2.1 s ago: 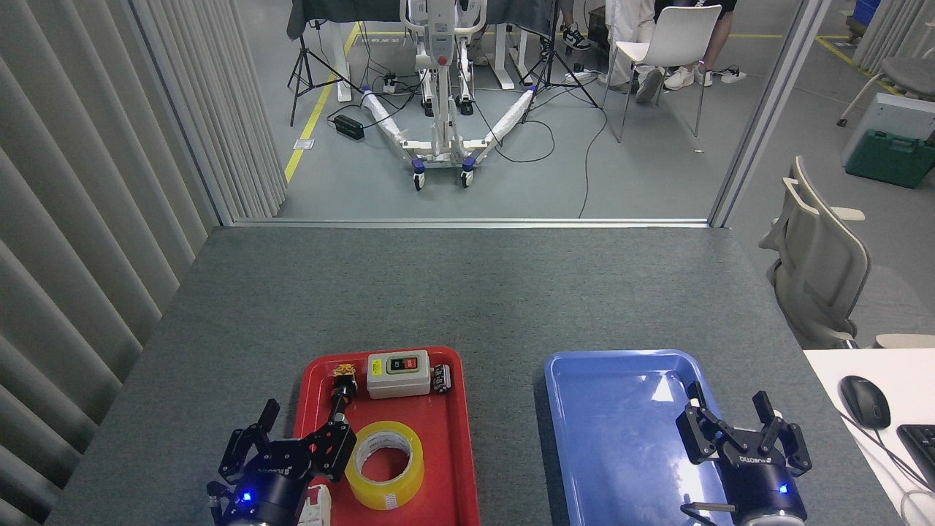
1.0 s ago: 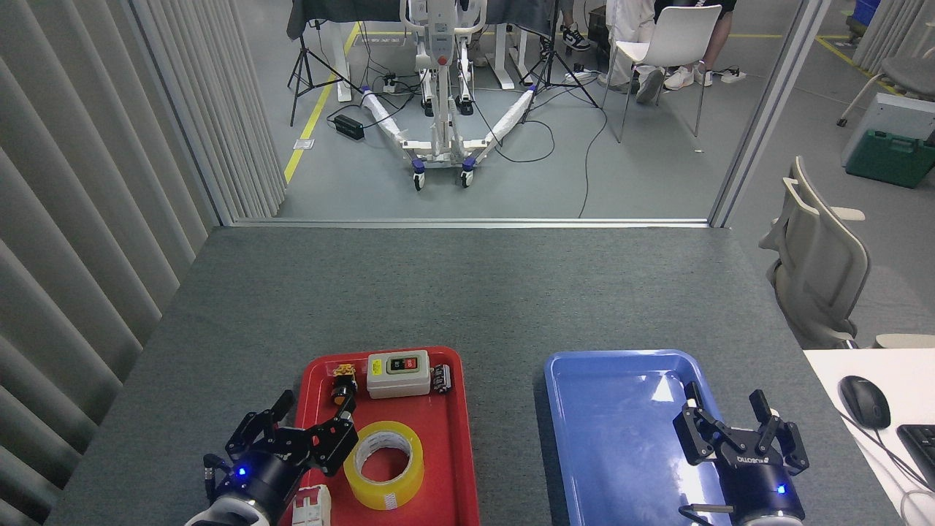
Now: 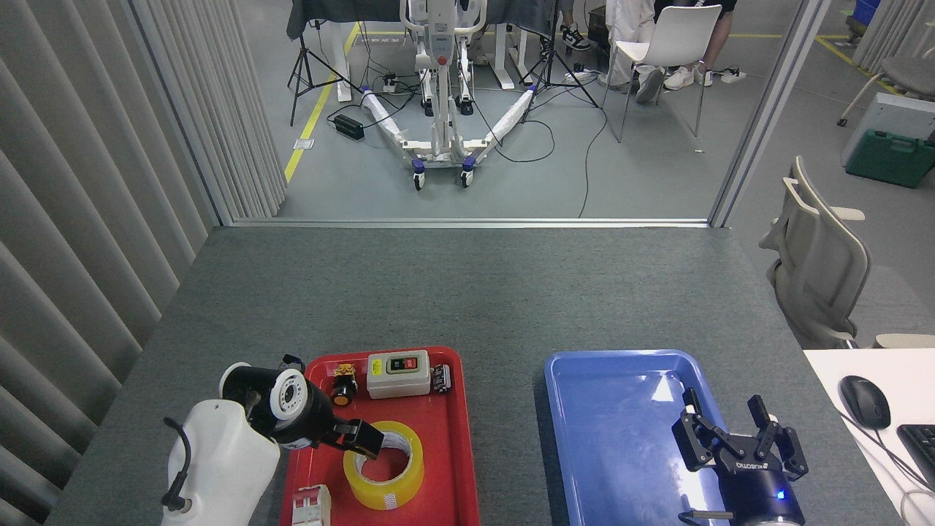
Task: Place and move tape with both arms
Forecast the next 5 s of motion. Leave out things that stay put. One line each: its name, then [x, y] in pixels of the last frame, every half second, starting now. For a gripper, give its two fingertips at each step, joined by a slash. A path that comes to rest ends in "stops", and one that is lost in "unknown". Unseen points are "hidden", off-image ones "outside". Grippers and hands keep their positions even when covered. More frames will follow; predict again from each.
yellow tape roll: [384, 465] [384, 465] [390, 460] [422, 438] [472, 395] [489, 379] [511, 427] [535, 457] [540, 463] [563, 480] [681, 462]
robot's left gripper: [322, 439]/[372, 448] [334, 450]/[380, 459] [366, 451]/[366, 451] [407, 400]/[407, 400] [463, 378]/[463, 378] [470, 344]/[470, 344] [498, 421]/[498, 421] [523, 437]/[523, 437] [527, 439]/[527, 439] [532, 452]/[540, 466] [478, 398]/[492, 416]
robot's right gripper: [751, 396]/[690, 390] [749, 396]/[689, 390] [749, 394]/[689, 390] [747, 393]/[687, 389] [732, 392]/[674, 393] [738, 383]/[679, 391] [641, 394]/[602, 448] [576, 464]/outside [518, 503]/outside [543, 514]/[543, 514] [648, 473]/[648, 473]

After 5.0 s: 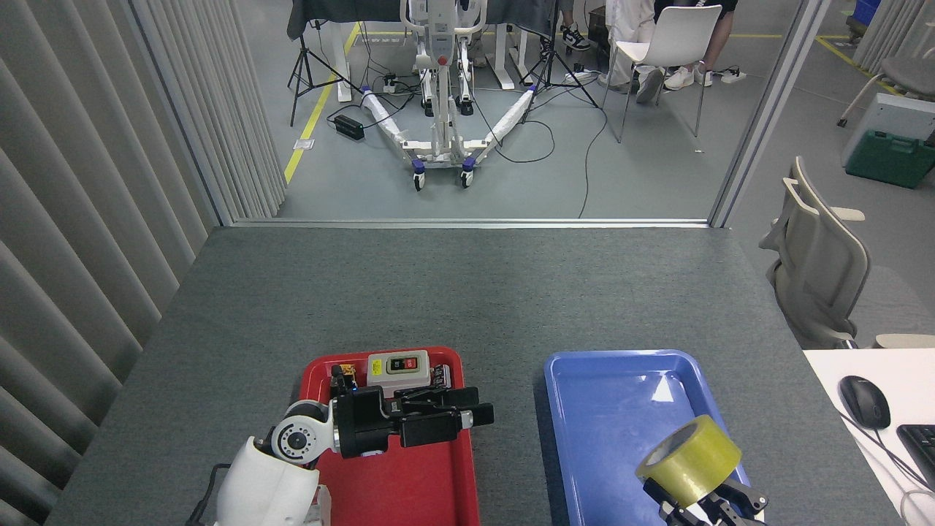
yellow tape roll: [690, 460] [712, 439] [698, 436] [661, 450] [653, 459] [644, 460] [629, 465] [636, 469] stops
robot's left gripper: [475, 394]/[489, 412] [329, 353]/[378, 369] [239, 392]/[308, 394] [267, 399]/[332, 407] [270, 399]/[334, 403] [281, 397]/[344, 399] [268, 392]/[325, 386] [210, 346]/[272, 349] [231, 346]/[290, 361] [246, 366]/[304, 373] [252, 371]/[317, 381]
robot's right gripper: [652, 472]/[652, 472] [684, 441]/[684, 441] [668, 434]/[668, 434] [632, 442]/[632, 442] [622, 456]/[621, 456] [664, 448]/[613, 447] [693, 372]/[637, 374] [734, 378]/[670, 380] [739, 398]/[676, 397] [748, 400]/[687, 396] [745, 399]/[684, 396]

